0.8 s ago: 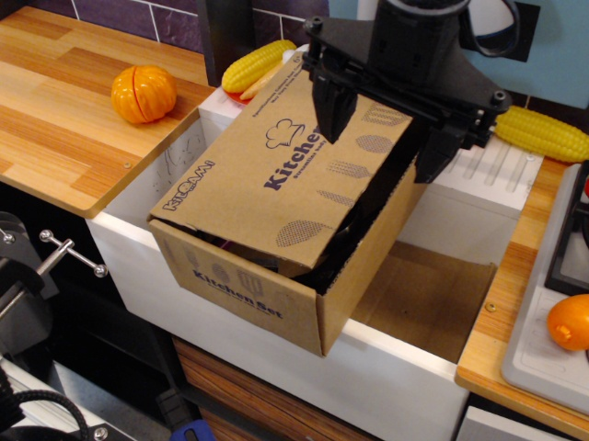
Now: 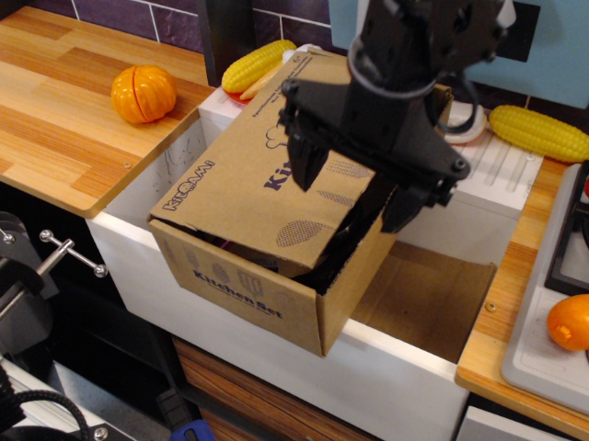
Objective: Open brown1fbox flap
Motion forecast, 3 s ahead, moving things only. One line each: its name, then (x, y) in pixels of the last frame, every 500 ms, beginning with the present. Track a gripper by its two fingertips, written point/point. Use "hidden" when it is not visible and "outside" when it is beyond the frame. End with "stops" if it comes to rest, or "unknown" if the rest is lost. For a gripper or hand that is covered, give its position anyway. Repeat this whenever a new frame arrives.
brown cardboard box flap: (291, 154) (291, 154) (291, 154) (291, 153) (287, 138) (245, 111) (219, 96)
black robot gripper: (304, 189)/(387, 232) (290, 192)/(368, 238) (276, 194)/(349, 245) (261, 197)/(330, 251) (259, 158)/(318, 227) (162, 99)/(223, 176) (104, 63)/(166, 145)

